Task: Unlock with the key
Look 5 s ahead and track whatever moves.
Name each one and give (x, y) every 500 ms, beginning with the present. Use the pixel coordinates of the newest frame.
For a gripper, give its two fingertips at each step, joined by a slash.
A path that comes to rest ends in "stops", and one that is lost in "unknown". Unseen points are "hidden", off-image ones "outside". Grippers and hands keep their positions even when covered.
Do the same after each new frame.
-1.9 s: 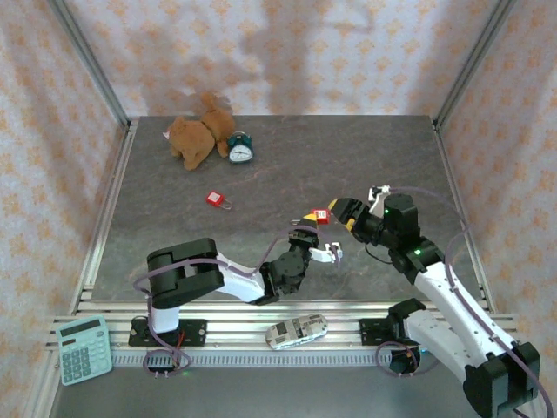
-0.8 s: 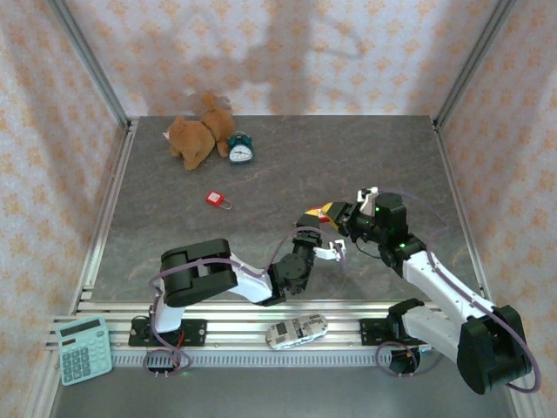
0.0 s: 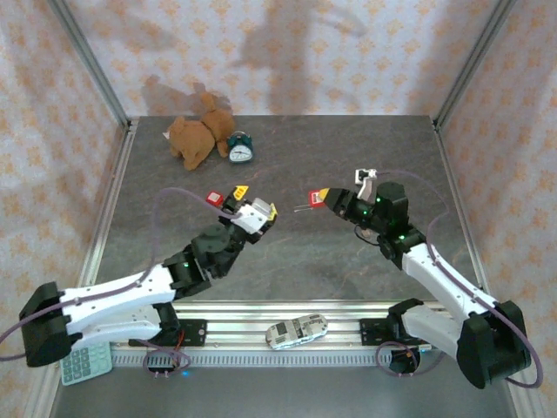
red padlock with key: (314, 199) (305, 210) (302, 215) (302, 218) (302, 219) (304, 222) (305, 231) (305, 236) (302, 230) (299, 223) (300, 215)
robot's left gripper: (249, 189)/(271, 204) (279, 201)/(296, 223) (293, 206)/(306, 226) (297, 211)/(306, 224) (298, 214)/(304, 224) (296, 216)/(302, 225) (296, 227)/(301, 234) (296, 231)/(301, 239) (294, 227)/(300, 233) (291, 225)/(295, 231) (289, 211)/(293, 215)
robot's right gripper: (322, 193)/(324, 195) (310, 204)/(313, 204) (309, 208)/(312, 207) (307, 212)/(310, 211) (306, 213)/(312, 212) (325, 206)/(340, 207) (342, 201)/(358, 206) (341, 206)/(357, 212) stops

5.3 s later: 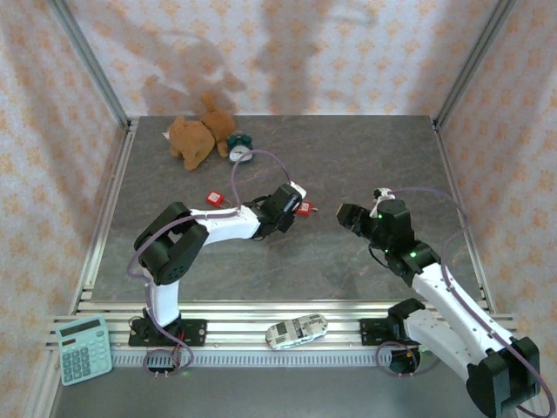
red padlock: (217, 199) (217, 199) (217, 199) (217, 199) (217, 200) (218, 201) (218, 201) (215, 208) (236, 229) hidden hidden
robot's left gripper: (279, 205)/(288, 211) (244, 172)/(267, 179) (178, 216)/(212, 208) (168, 204)/(200, 190) (193, 182)/(220, 169) (198, 198)/(221, 183) (202, 205)/(216, 191) (202, 207)/(211, 200) (235, 221)/(248, 218) (284, 243)/(302, 250) (279, 246)/(300, 260)
robot's right gripper: (342, 209)/(358, 215) (325, 214)/(341, 218) (296, 219)/(306, 219) (295, 202)/(305, 202) (303, 206)/(319, 206) (308, 215)/(326, 215) (308, 216)/(326, 216) (311, 213)/(328, 213) (320, 215)/(337, 216) (332, 212)/(350, 214) (347, 218)/(367, 224)

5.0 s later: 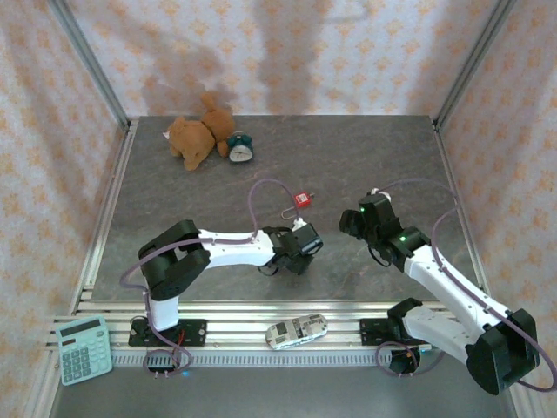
robot's left gripper: (280, 246)/(301, 260) (262, 235)/(283, 247) (237, 233)/(262, 239) (222, 244)/(248, 245) (222, 244)/(248, 244) (224, 242)/(250, 243) (246, 233)/(268, 241) (284, 224)/(302, 244) (301, 213)/(314, 229) (311, 218)/(318, 230) (314, 222)/(317, 227)
robot's right gripper: (347, 218)/(367, 224) (350, 220)/(369, 227) (367, 228)/(379, 234) (368, 238)/(374, 241) (369, 238)/(370, 239) (371, 230)/(371, 230) (360, 219)/(360, 219) (337, 214)/(337, 214) (326, 219)/(326, 219) (322, 218)/(322, 218) (321, 220)/(321, 220)

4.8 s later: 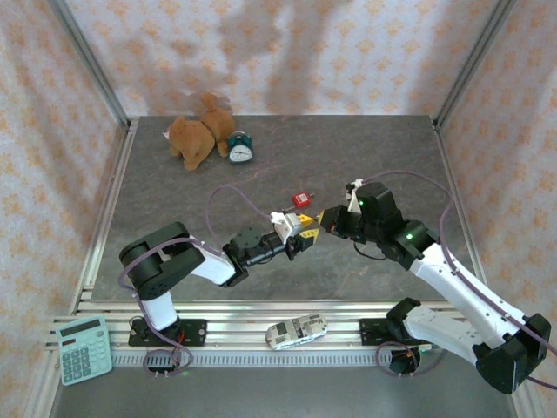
small metal key: (317, 219) (317, 219) (313, 217) (305, 218) (307, 221) (312, 221) (319, 220) (320, 219) (320, 219) (320, 219) (323, 215)
robot's left gripper: (312, 220)/(318, 229) (315, 224)/(315, 224) (311, 223)/(311, 223) (296, 218)/(296, 218) (299, 225)/(299, 225) (303, 223)/(303, 223) (311, 219)/(311, 219) stops
robot's right gripper: (321, 219)/(321, 219) (321, 219)/(321, 219) (323, 216)/(331, 220) (324, 214)/(335, 219) (323, 209)/(335, 215) (331, 212)/(341, 217) (326, 212)/(334, 217) (325, 210)/(331, 215) (323, 210)/(325, 212) stops

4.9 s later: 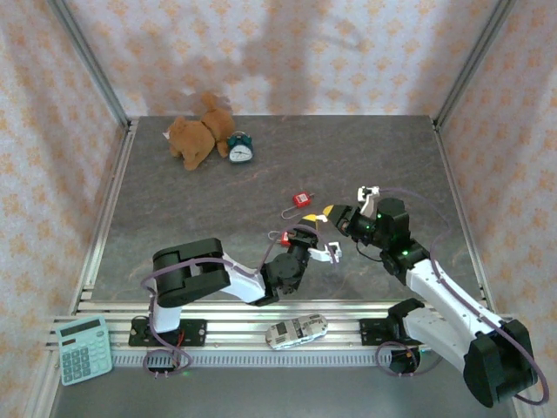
small metal key: (322, 218) (325, 209) (330, 211) (337, 220) (340, 224) (340, 225) stops
robot's left gripper: (314, 216)/(314, 216) (311, 209)/(314, 221) (265, 183)/(287, 195) (277, 181)/(296, 205) (273, 215)/(289, 235) (276, 225)/(293, 241) (272, 235)/(289, 249) (276, 232)/(293, 247) (282, 233)/(297, 246) (283, 237)/(296, 249) (286, 241)/(295, 249)
robot's right gripper: (325, 211)/(325, 211) (328, 207)/(328, 207) (335, 200)/(335, 200) (342, 214)/(342, 214) (345, 217)/(345, 217) (345, 218)/(345, 218) stops

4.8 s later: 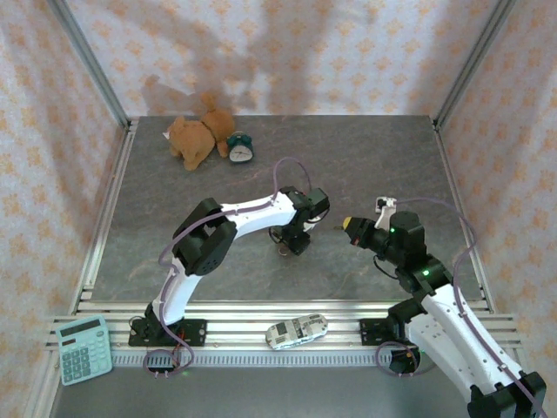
red padlock: (291, 244) (291, 242) (291, 241) (293, 240) (296, 251) stops
small metal key: (340, 228) (336, 229) (331, 230) (322, 237) (317, 238) (313, 242) (311, 243) stops
robot's left gripper: (284, 240)/(295, 250) (286, 241)/(294, 248) (283, 241)/(290, 249) (286, 235)/(291, 244) (291, 243)/(296, 253) (293, 245)/(297, 254) stops
robot's right gripper: (347, 221)/(347, 221) (347, 222)/(347, 222) (340, 223)/(340, 223) (328, 226)/(328, 226) (320, 229)/(320, 229) (315, 234)/(316, 234) (315, 234)/(315, 234) (312, 235)/(312, 235) (312, 234)/(312, 234) (311, 234)/(311, 234) (308, 237)/(309, 237)

